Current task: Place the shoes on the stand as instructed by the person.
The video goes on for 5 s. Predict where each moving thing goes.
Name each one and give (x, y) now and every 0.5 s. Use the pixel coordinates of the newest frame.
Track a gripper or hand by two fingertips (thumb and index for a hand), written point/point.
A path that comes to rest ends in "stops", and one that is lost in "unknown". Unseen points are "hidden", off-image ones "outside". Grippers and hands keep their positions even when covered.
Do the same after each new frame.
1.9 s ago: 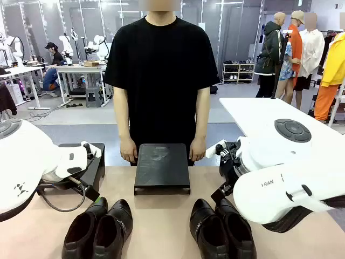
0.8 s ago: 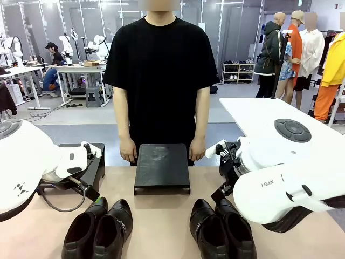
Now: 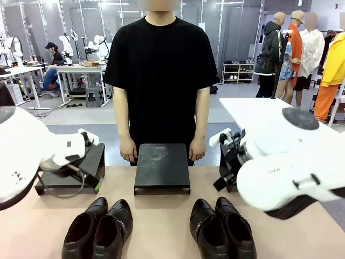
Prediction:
hand on the left: (136, 158)/(134, 162) (136, 158)/(134, 162) (136, 158)/(134, 162) (137, 157)/(134, 162) (137, 157)/(135, 162) (137, 157)/(135, 162) (135, 155)/(134, 158) (123, 113)/(120, 118) (128, 81)/(128, 89) (142, 124)/(145, 137) (141, 125)/(144, 137)
hand on the right: (190, 158)/(193, 161) (190, 158)/(193, 161) (190, 158)/(193, 160) (190, 158)/(193, 160) (191, 158)/(193, 160) (191, 158)/(194, 160) (192, 158)/(195, 160) (193, 159)/(196, 161) (191, 159)/(194, 161) (187, 155)/(190, 157) (188, 151)/(190, 154)
robot's left gripper: (98, 189)/(80, 178) (94, 164)/(78, 160) (43, 142)/(39, 151) outside outside outside stops
robot's right gripper: (235, 177)/(217, 190) (244, 160)/(225, 166) (277, 159)/(271, 151) (342, 169)/outside outside outside stops

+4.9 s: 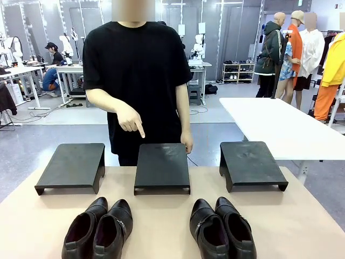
hand on the left: (140, 125)/(144, 138) (145, 124)/(146, 137) (149, 123)/(149, 137) stops
hand on the right: (187, 151)/(188, 153) (193, 154)/(195, 157) (199, 157)/(202, 160) (201, 159)/(203, 162) (199, 160)/(202, 163) stops
robot's left gripper: outside outside outside (26, 144)/(13, 155) (71, 176)/(50, 176) (83, 209)/(55, 208) (95, 222)/(66, 220) (102, 226)/(73, 224) (105, 230)/(76, 228) (110, 231)/(81, 231) (99, 237)/(92, 237)

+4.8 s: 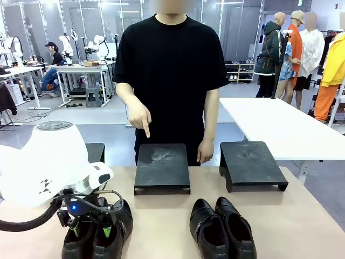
pair of black leather shoes: (98, 232) (97, 232) (97, 232) (96, 231) (95, 227) (103, 201) (123, 174) (144, 155) (153, 148) (158, 150) (159, 156)
hand on the right: (197, 160)/(200, 163) (197, 160)/(200, 163) (197, 160)/(200, 163) (197, 160)/(199, 162) (197, 160)/(199, 162) (197, 159)/(199, 162) (196, 158)/(199, 161) (194, 157)/(196, 160) (189, 156)/(192, 159) (186, 155)/(188, 157) (184, 152)/(187, 155)
robot's left gripper: (101, 236)/(91, 236) (96, 238)/(95, 237) (98, 237)/(95, 237) (97, 237)/(95, 237) (96, 235)/(94, 234) (100, 202)/(97, 201) (122, 172)/(120, 172) (145, 154)/(143, 154) (154, 147)/(152, 147) (160, 150)/(158, 150) (161, 156)/(159, 156)

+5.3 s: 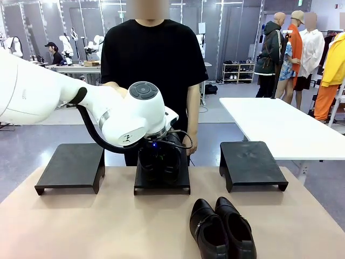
hand on the right: (184, 152)/(187, 155) (187, 153)/(189, 155) (189, 155)/(191, 157) (192, 156)/(195, 158) (195, 157)/(198, 159) (198, 158)/(200, 160) (197, 158)/(200, 161) (196, 158)/(199, 161) stops
robot's left gripper: (161, 158)/(159, 158) (160, 158)/(158, 158) (166, 158)/(150, 158) (171, 156)/(150, 156) (173, 154)/(150, 154) (172, 154)/(150, 154) (172, 154)/(150, 154) (172, 154)/(150, 154) (161, 147)/(137, 149) (142, 127)/(120, 138) (66, 117)/(62, 142)

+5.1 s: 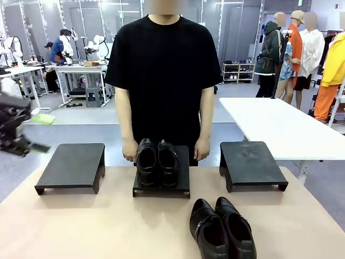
hand on the left: (137, 157)/(135, 162) (139, 158)/(136, 162) (139, 158)/(136, 163) (139, 159)/(136, 163) (139, 159)/(136, 164) (138, 160)/(136, 166) (122, 160)/(120, 165) (125, 162)/(122, 167) (136, 158)/(133, 164) (147, 155)/(144, 160) (143, 156)/(140, 161)
hand on the right: (195, 158)/(197, 160) (196, 159)/(199, 161) (196, 159)/(199, 161) (197, 155)/(200, 157) (205, 134)/(209, 135) (233, 74)/(240, 70) (209, 119)/(224, 126) (209, 118)/(224, 125) (213, 118)/(227, 127) (217, 119)/(231, 130) (218, 118)/(231, 130)
robot's left gripper: (51, 125)/(48, 151) outside outside outside stops
robot's right gripper: outside outside outside outside outside outside outside outside outside outside (309, 166)/(293, 157)

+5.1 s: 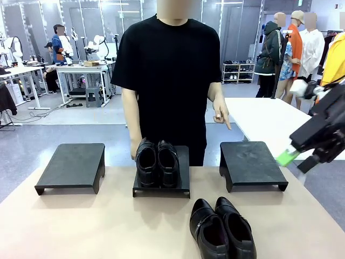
robot's right gripper: (302, 170)/(283, 162) (271, 190)/(241, 185) (254, 196)/(222, 192) (243, 201)/(213, 199) (241, 212)/(211, 213) (241, 220)/(211, 222) (240, 230)/(210, 233) (228, 241)/(219, 242) (224, 242)/(223, 242) stops

